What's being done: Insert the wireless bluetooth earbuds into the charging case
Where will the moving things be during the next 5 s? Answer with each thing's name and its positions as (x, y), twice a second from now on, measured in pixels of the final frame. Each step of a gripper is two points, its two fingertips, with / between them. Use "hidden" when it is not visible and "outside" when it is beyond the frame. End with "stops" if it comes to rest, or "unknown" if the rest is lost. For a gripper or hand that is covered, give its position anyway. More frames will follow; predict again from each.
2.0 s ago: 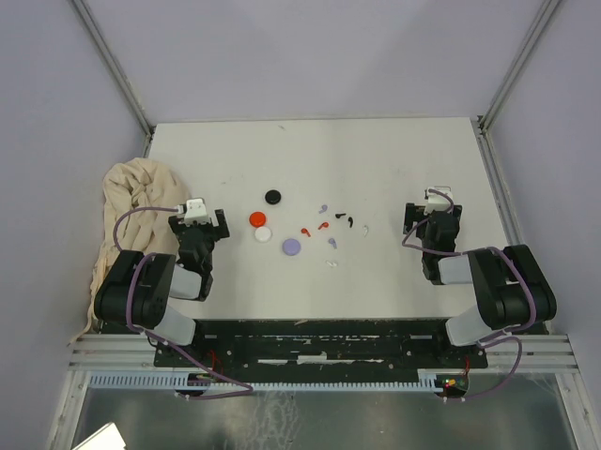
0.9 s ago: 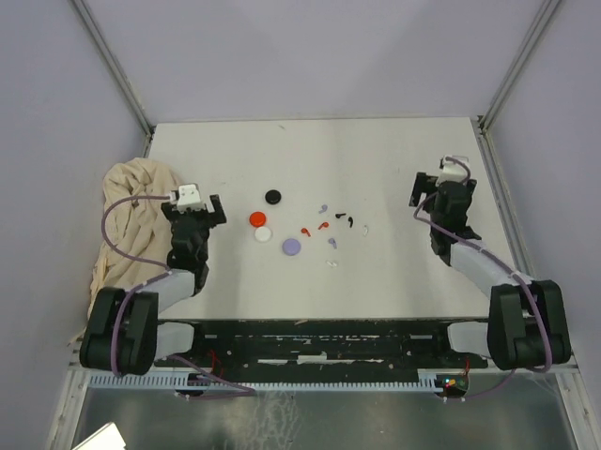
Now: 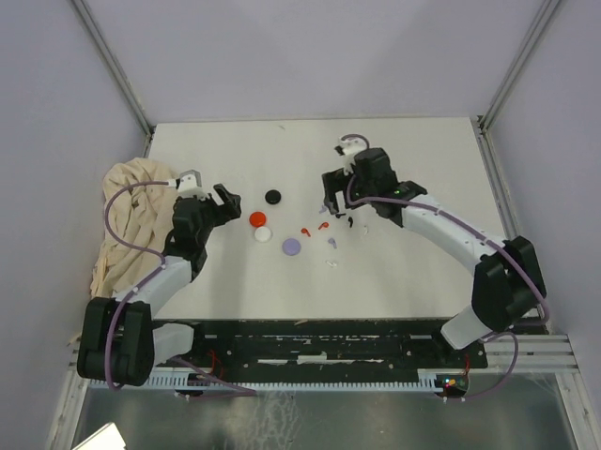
white charging case: (263, 234) (263, 234) hidden hidden hidden hidden hidden hidden (280, 225) stops
robot's left gripper: (213, 204)/(238, 197) (212, 213)/(238, 204) (206, 224)/(232, 212) (205, 226)/(231, 214) (204, 226)/(230, 214) (206, 227)/(231, 215) (234, 225)/(255, 217) (253, 219)/(267, 213) (265, 222)/(275, 218) (269, 221)/(276, 218) (271, 220)/(276, 218)
robot's right gripper: (328, 201)/(355, 190) (276, 236)/(295, 214) (265, 243)/(279, 223) (260, 244)/(273, 227) (259, 242)/(269, 228) (262, 244)/(271, 232) (274, 232)/(283, 219) stops

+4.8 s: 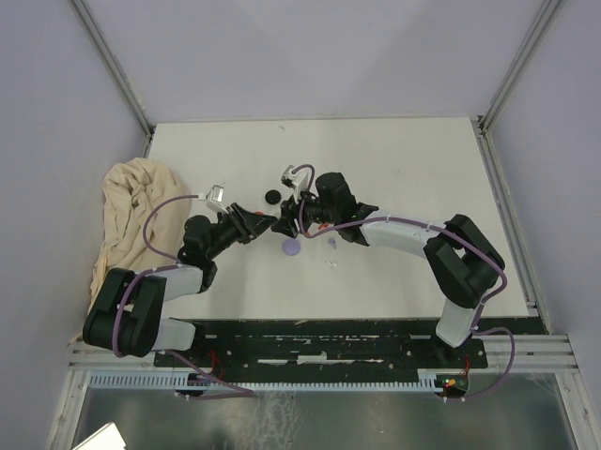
white charging case: (279, 225) (279, 225) (279, 225) (279, 225) (278, 224) (281, 222) (283, 220) (276, 217) (269, 216) stops
robot's left gripper: (271, 221)/(276, 218) (271, 220)/(275, 218) (271, 219)/(274, 218) (271, 219)/(274, 218) (271, 219)/(273, 218) (276, 218)/(278, 216) (282, 214)/(284, 212) (275, 207)/(277, 204) (261, 213)/(261, 209) stops
robot's right gripper: (273, 227)/(281, 216) (274, 228)/(281, 216) (274, 229)/(282, 217) (272, 231)/(284, 214) (290, 213)/(312, 197) (289, 222)/(311, 209) (288, 226)/(310, 213) (301, 218)/(326, 206) (334, 225)/(357, 217) (362, 227)/(381, 224) (352, 237)/(369, 232)

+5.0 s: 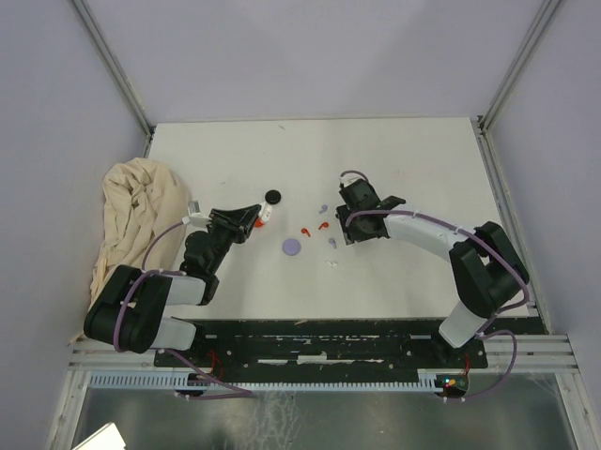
white earbud: (332, 263) (332, 263) (332, 263) hidden hidden hidden (322, 256) stops
robot's right gripper: (349, 239)/(366, 234) (340, 263)/(356, 255) (337, 267)/(352, 259) (334, 261)/(349, 253) (329, 253)/(344, 246) (324, 247)/(339, 240) (319, 245)/(332, 238) (315, 253)/(327, 246) stops

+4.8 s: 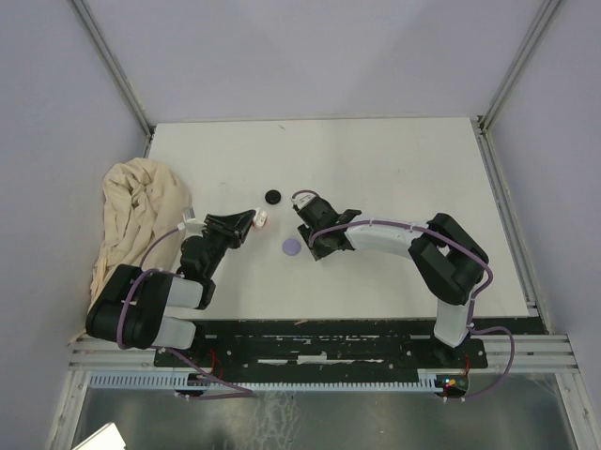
white charging case: (260, 218) (260, 218) (259, 218) (259, 219) (259, 219) (259, 219) (259, 219) (259, 220) (259, 220) (262, 216) (271, 212)
robot's left gripper: (253, 214)/(253, 211) (253, 214)/(253, 211) (252, 215)/(252, 212) (253, 215)/(253, 212) (252, 215)/(252, 212) (252, 216)/(252, 213) (252, 217)/(252, 213) (251, 217)/(251, 213) (251, 217)/(251, 214) (255, 213)/(255, 209) (266, 209)/(265, 205)
robot's right gripper: (315, 253)/(325, 247) (313, 252)/(325, 246) (310, 255)/(323, 249) (307, 256)/(319, 250) (306, 255)/(318, 249) (312, 254)/(323, 249) (312, 255)/(321, 251) (313, 255)/(320, 252) (314, 253)/(317, 252) (310, 228)/(313, 226) (296, 198)/(299, 196)

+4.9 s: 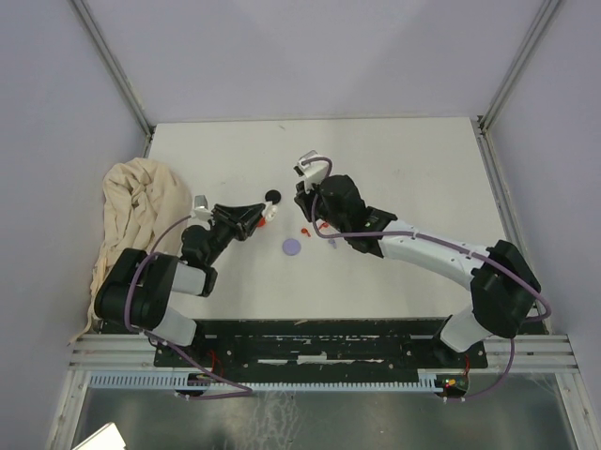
white charging case: (269, 212) (280, 216) (283, 218) (282, 217) (281, 216) stops
robot's left gripper: (265, 209)/(264, 205) (276, 212)/(275, 208) (280, 215)/(278, 210) (280, 214)/(278, 209) (279, 211)/(277, 207) stops
robot's right gripper: (297, 197)/(300, 195) (283, 199)/(286, 196) (280, 203)/(283, 200) (283, 211)/(285, 208) (282, 211)/(284, 208) (282, 212)/(284, 209) (283, 213)/(285, 210) (283, 215)/(286, 211) (282, 218)/(289, 210) (285, 216)/(296, 205) (294, 205)/(312, 189)

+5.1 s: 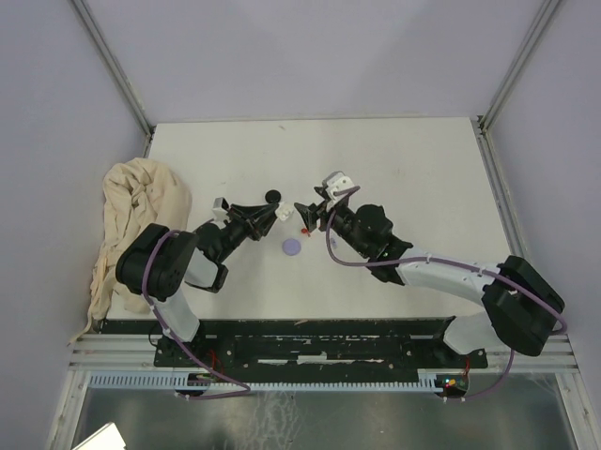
robot's left gripper: (280, 209)/(278, 204) (282, 210)/(280, 206) (286, 213)/(284, 208) (288, 213)/(286, 208) (289, 213)/(287, 209) (290, 214)/(288, 210) (291, 215)/(289, 211) (291, 216)/(290, 211) (291, 215)/(290, 211) (290, 214)/(288, 209) (277, 213)/(276, 208)
robot's right gripper: (295, 203)/(314, 188) (302, 218)/(321, 203) (301, 221)/(320, 207) (299, 221)/(317, 206) (298, 221)/(316, 207) (297, 220)/(315, 205) (296, 219)/(314, 204) (294, 218)/(313, 203) (293, 213)/(313, 199) (308, 201)/(331, 190) (363, 208)/(385, 206)

